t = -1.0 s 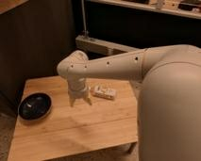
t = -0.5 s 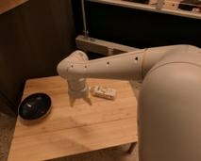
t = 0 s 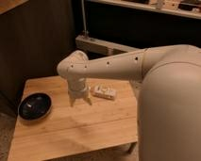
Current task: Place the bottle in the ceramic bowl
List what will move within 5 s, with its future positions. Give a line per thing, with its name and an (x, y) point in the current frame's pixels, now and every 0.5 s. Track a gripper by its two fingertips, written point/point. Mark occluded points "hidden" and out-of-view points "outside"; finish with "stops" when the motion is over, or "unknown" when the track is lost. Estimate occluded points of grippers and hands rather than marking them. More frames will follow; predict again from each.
robot's right gripper: (71, 105)/(91, 103) (71, 105)/(91, 103) (71, 105)/(91, 103) (76, 98)/(95, 94) (81, 96)/(95, 86) (80, 96)/(94, 84) (93, 87)/(100, 73) (99, 85)/(103, 72) (101, 96)/(104, 82) (101, 94)/(104, 81) (102, 93)/(106, 80)

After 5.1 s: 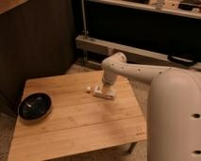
small bottle with white cap and label: (102, 93) (102, 93) (102, 93) (102, 93) (102, 94) (99, 94) (95, 94) (75, 91) (54, 96) (41, 102) (35, 104)
robot's right gripper: (102, 94)/(106, 81) (102, 95)/(106, 81) (102, 95)/(105, 81) (100, 96)/(101, 82) (98, 99)/(99, 85) (98, 96)/(98, 90) (93, 93)/(93, 92) (72, 89)/(72, 88) (49, 97)/(48, 96) (35, 104)/(34, 103) (34, 111)/(25, 103)

